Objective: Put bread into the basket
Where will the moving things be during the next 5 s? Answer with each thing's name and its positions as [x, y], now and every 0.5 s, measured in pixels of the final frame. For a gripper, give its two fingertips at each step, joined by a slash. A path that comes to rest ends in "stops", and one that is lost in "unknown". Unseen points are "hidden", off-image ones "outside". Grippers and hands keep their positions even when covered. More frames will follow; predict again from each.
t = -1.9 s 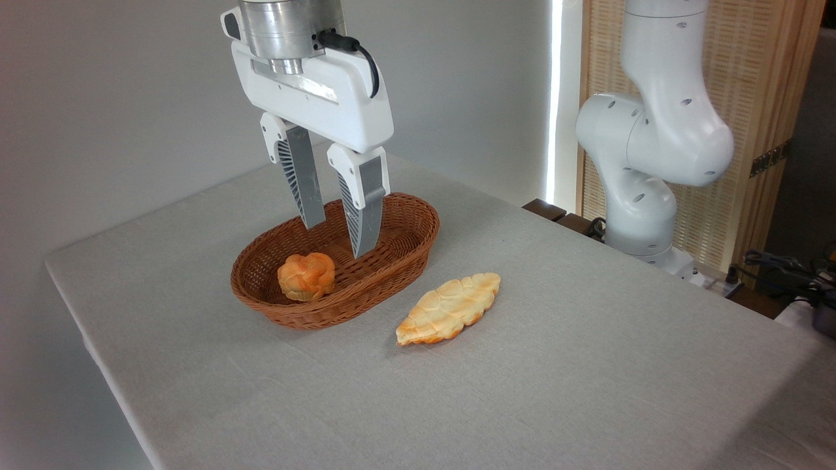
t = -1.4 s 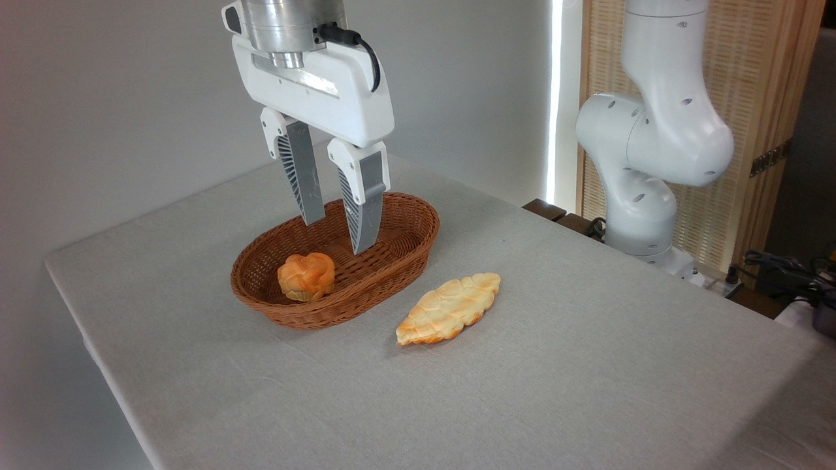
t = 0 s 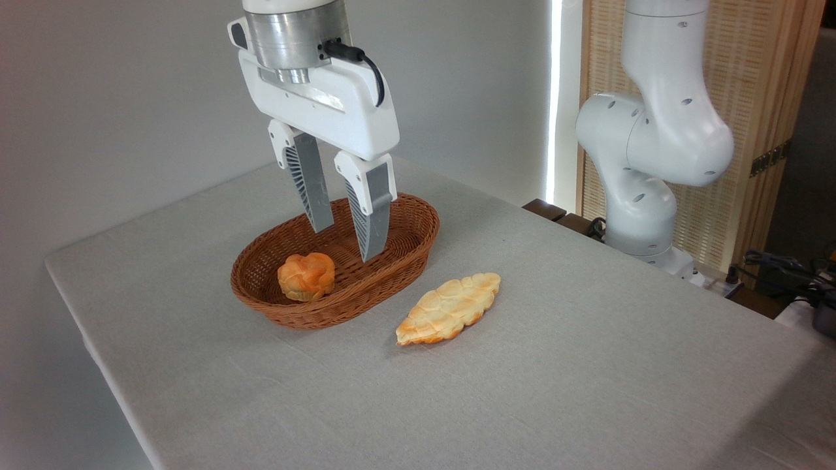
robot gripper: [321, 230]/[370, 259] [385, 237]/[432, 264] [427, 248]/[472, 275] [434, 258]/[478, 284] [441, 268]/[485, 295] [449, 278]/[493, 305] [457, 288]/[500, 316] [455, 290]/[498, 319] [439, 283]/[482, 309] [433, 278]/[476, 307] [430, 282]/[472, 311]

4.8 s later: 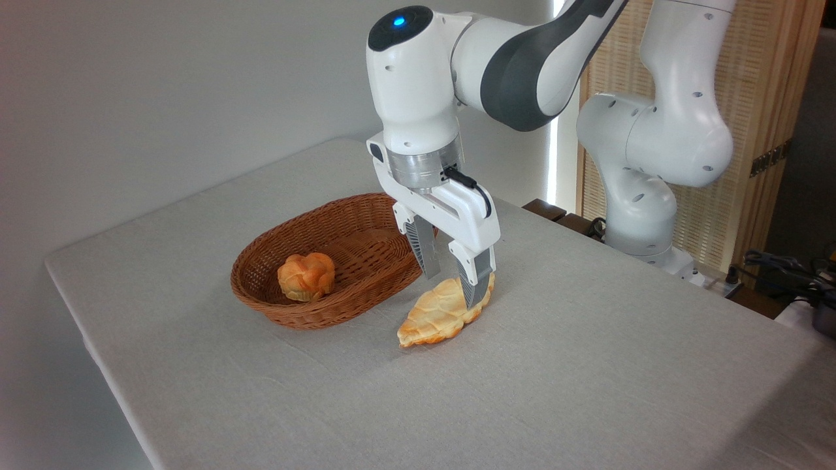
long pale braided bread: [445, 309] [446, 311] [446, 311] [445, 310] [437, 293] [415, 252] [374, 204] [366, 219] [369, 236] [372, 251] [372, 255]
robot gripper: [431, 277]/[474, 307] [430, 286]/[472, 315] [431, 290]/[471, 318] [434, 293]/[466, 315] [430, 277]/[453, 293] [410, 231]/[434, 247] [368, 185]/[389, 200] [362, 202]/[379, 215] [357, 199]/[386, 222] [347, 202]/[379, 224] [339, 202]/[377, 230]

